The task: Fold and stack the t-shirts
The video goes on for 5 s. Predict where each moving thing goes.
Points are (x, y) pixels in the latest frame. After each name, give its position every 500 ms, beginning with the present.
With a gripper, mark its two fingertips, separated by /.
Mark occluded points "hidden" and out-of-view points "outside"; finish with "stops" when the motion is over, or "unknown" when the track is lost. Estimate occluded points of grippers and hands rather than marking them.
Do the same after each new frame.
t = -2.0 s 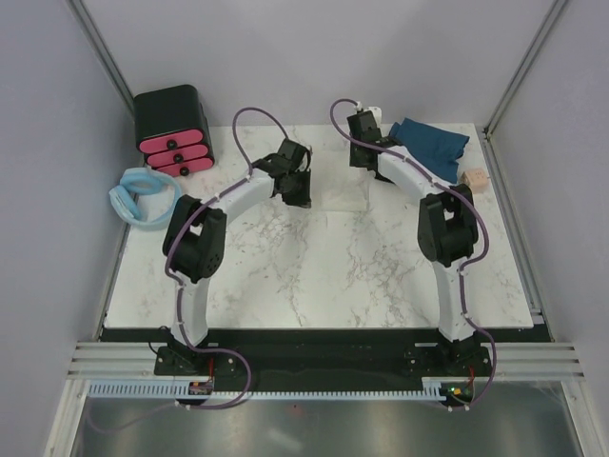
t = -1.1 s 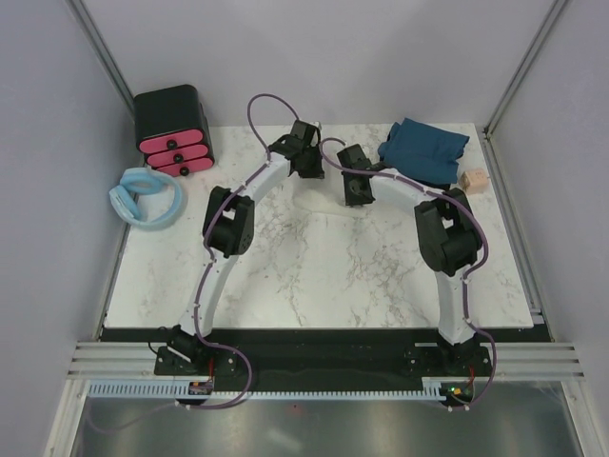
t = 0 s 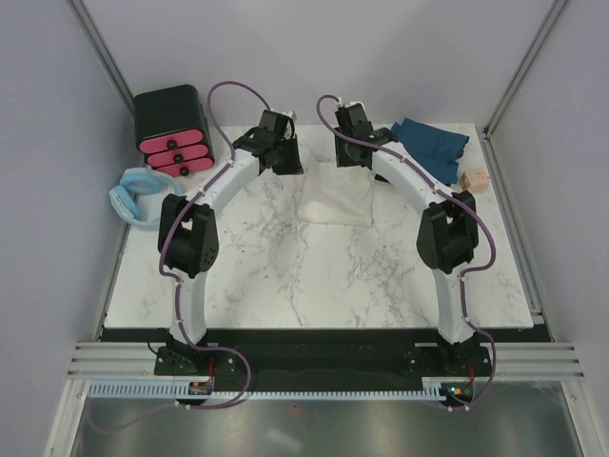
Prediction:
white t-shirt: (336, 194) (336, 194) (336, 194) (338, 194) (339, 194) (341, 193) (341, 194) (335, 217) (334, 241) (337, 259) (338, 260)
robot's left gripper: (302, 172)/(303, 172) (304, 198)/(305, 198) (315, 204)/(315, 204) (311, 219)/(311, 219) (311, 224)/(311, 224) (306, 238)/(306, 238) (296, 213)/(297, 213) (288, 207)/(290, 206) (278, 221)/(282, 220) (276, 246)/(282, 244) (296, 248)/(296, 248)
robot's right gripper: (342, 161)/(351, 160) (329, 181)/(337, 180) (327, 184)/(335, 183) (327, 185)/(334, 184) (328, 183)/(336, 183) (332, 181)/(340, 181) (336, 181)/(345, 180) (330, 217)/(338, 216) (329, 263)/(340, 261) (322, 224)/(335, 222) (345, 254)/(357, 251)

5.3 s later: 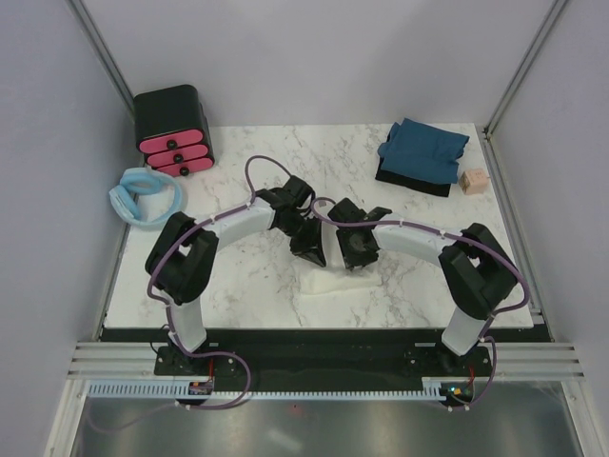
white t-shirt: (338, 261) (339, 260) (338, 256) (332, 257) (327, 257) stops
robot's left gripper: (324, 263)/(324, 263) (319, 273)/(319, 273) (319, 275)/(319, 275) (313, 278)/(313, 278) (302, 248)/(309, 247) (272, 267)/(283, 262) (270, 274)/(283, 266) (270, 282)/(282, 274) (274, 278)/(289, 268) (273, 284)/(287, 272) (283, 279)/(294, 268)
robot's right gripper: (351, 267)/(362, 264) (349, 266)/(360, 264) (352, 255)/(362, 255) (357, 237)/(368, 237) (363, 223)/(379, 224) (356, 247)/(370, 250) (352, 251)/(366, 255) (346, 251)/(359, 256) stops

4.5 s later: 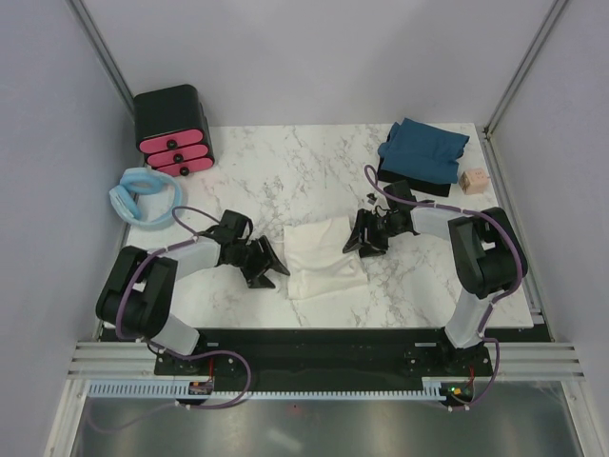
white t-shirt: (324, 257) (322, 258) (322, 258) (322, 258) (322, 258) (320, 259) (317, 252) (315, 228) (313, 194) (339, 165) (364, 145)
robot's left gripper: (275, 284)/(288, 272) (283, 279)/(294, 267) (280, 280)/(290, 269) (274, 280)/(286, 269) (281, 278)/(292, 267) (292, 275)/(300, 267) (296, 267)/(298, 265) (295, 246)/(301, 241) (267, 242)/(276, 236) (259, 250)/(268, 245) (257, 259)/(266, 254)
robot's right gripper: (344, 251)/(356, 257) (343, 252)/(355, 257) (342, 253)/(353, 258) (342, 252)/(353, 257) (342, 253)/(353, 258) (338, 255)/(348, 259) (335, 261)/(335, 261) (335, 230)/(335, 230) (331, 189)/(331, 189) (349, 160)/(349, 160) (380, 144)/(380, 144)

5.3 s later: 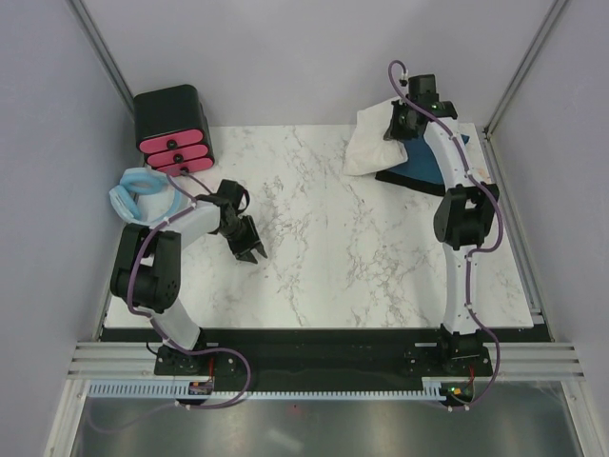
white t-shirt: (376, 140) (406, 116) (422, 143) (424, 150) stops
robot's right gripper: (388, 137)/(388, 137) (420, 115)/(420, 115) (439, 140)/(439, 140) (439, 166)/(446, 169) (449, 164)/(458, 168) (457, 162)/(464, 165) (462, 159)/(475, 167) (459, 163)/(471, 170) (457, 170)/(470, 179) (448, 177)/(459, 186) (444, 163)/(455, 172)

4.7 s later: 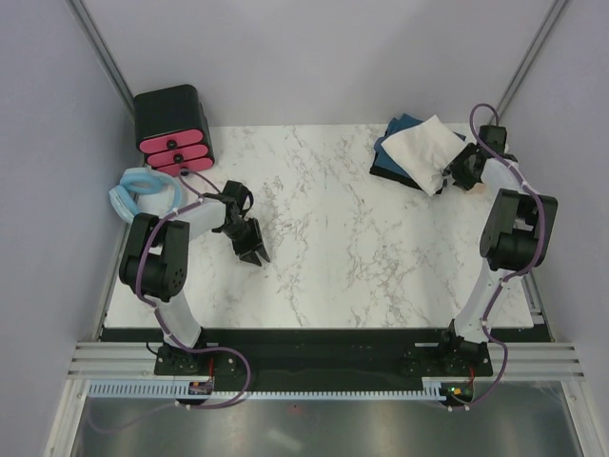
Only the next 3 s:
robot's right gripper: (445, 174)/(454, 182) (443, 160)/(453, 168) (447, 180)/(454, 192) (445, 178)/(450, 189) (443, 176)/(449, 187) (449, 162)/(454, 173) (447, 166)/(453, 177)

